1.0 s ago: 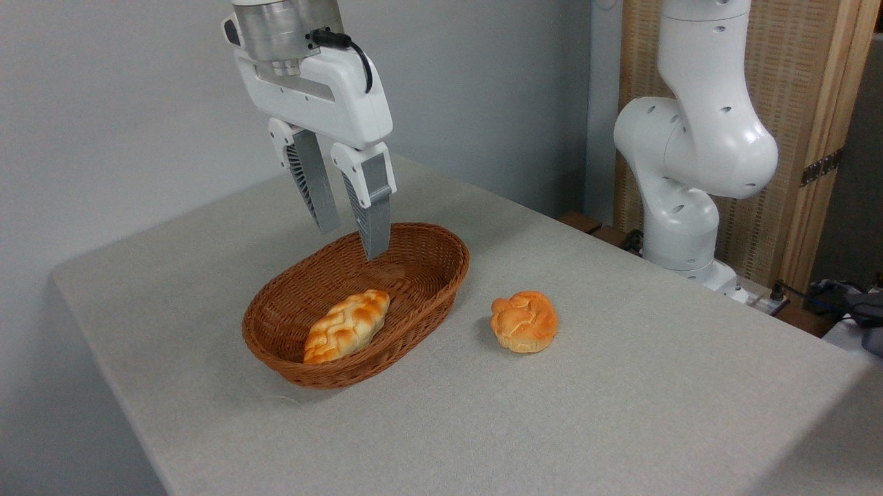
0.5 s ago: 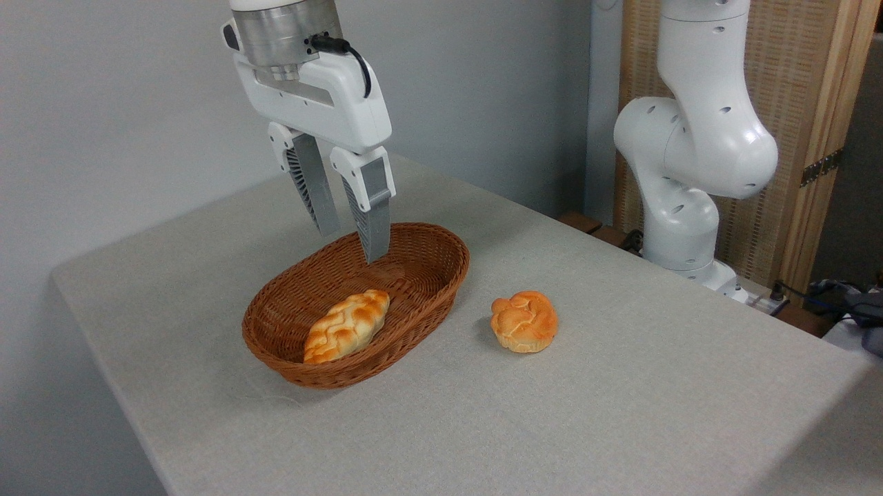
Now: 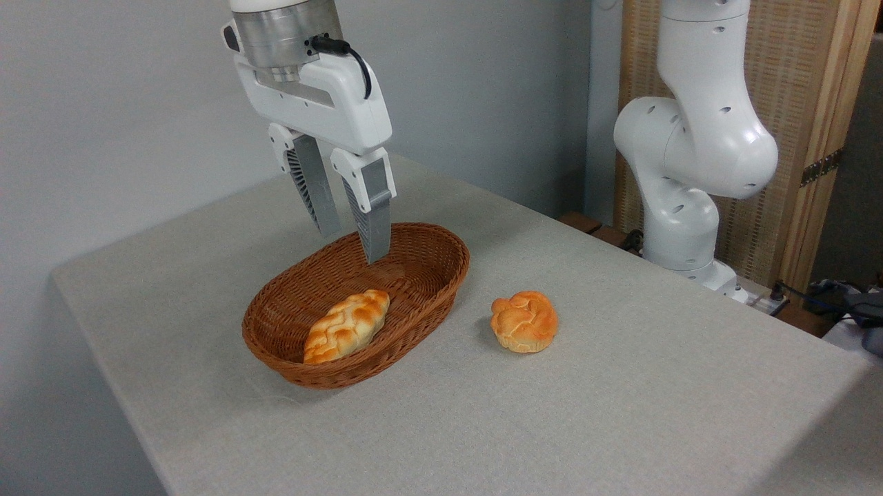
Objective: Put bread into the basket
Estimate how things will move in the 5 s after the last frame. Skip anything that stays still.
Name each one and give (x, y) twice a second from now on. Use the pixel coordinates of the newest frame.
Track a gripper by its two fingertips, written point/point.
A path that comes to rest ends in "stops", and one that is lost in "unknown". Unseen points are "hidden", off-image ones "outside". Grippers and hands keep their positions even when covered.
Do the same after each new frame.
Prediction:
white robot gripper with gray fingers: (330, 234)/(378, 260) (362, 235)/(408, 259) (414, 235)/(457, 262) (480, 252)/(518, 283) (505, 269)/(533, 304) (515, 283)/(533, 321) (519, 295)/(533, 333) (517, 304)/(530, 343) (517, 304)/(530, 343) (519, 311)/(526, 335) (514, 303)/(521, 323)

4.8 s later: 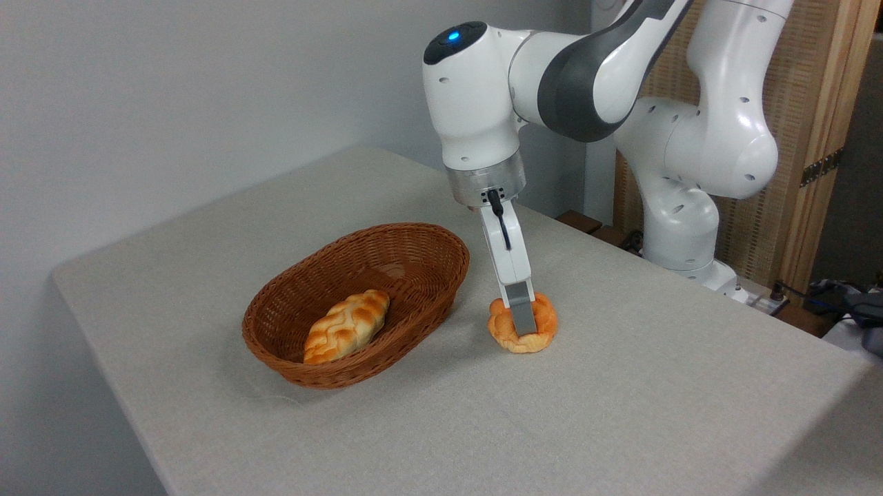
round knotted bread roll: (523, 321) (510, 300) (425, 240) (390, 252) (390, 262) (389, 273) stops
white robot gripper with gray fingers: (519, 313)/(526, 333) (506, 288)/(515, 309) (417, 227)/(435, 247) (381, 240)/(400, 259) (378, 236)/(405, 265) (375, 233)/(410, 270) (359, 225)/(396, 261) (348, 205)/(390, 242) (336, 208)/(380, 242) (329, 212)/(373, 242) (330, 213)/(374, 242)

